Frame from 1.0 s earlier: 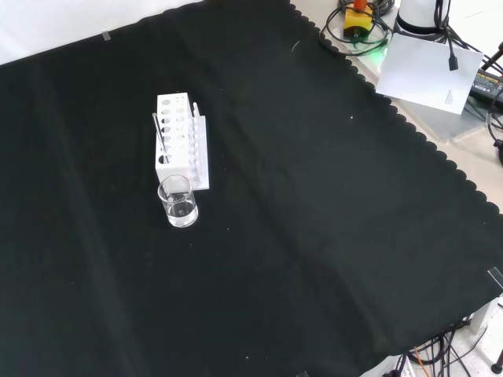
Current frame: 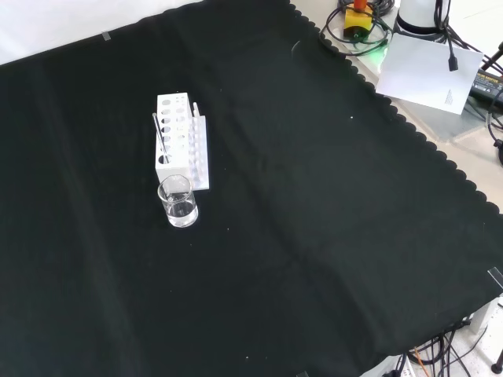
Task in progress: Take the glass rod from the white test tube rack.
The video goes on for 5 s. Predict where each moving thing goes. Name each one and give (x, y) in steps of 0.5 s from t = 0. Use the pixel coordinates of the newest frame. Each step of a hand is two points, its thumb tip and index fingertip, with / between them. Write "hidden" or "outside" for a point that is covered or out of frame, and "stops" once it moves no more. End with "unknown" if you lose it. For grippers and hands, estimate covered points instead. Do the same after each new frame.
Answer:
white robot hand: outside outside outside (222, 6)/(148, 0) (214, 34)/(145, 15) (211, 57)/(146, 44) (205, 85)/(143, 78) (195, 97)/(139, 93) (185, 105)/(135, 103) (179, 112)/(138, 111) (178, 117)/(150, 115)

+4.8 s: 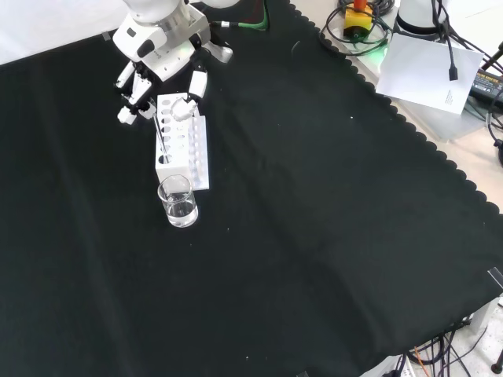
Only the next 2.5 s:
glass rod: (163, 148) (164, 148) (164, 148) (163, 148) (162, 137) (160, 123)
white robot hand: (180, 114)/(149, 112) (175, 122)/(152, 119) (167, 122)/(152, 123) (161, 120)/(151, 123) (163, 104)/(152, 108) (167, 84)/(155, 89)

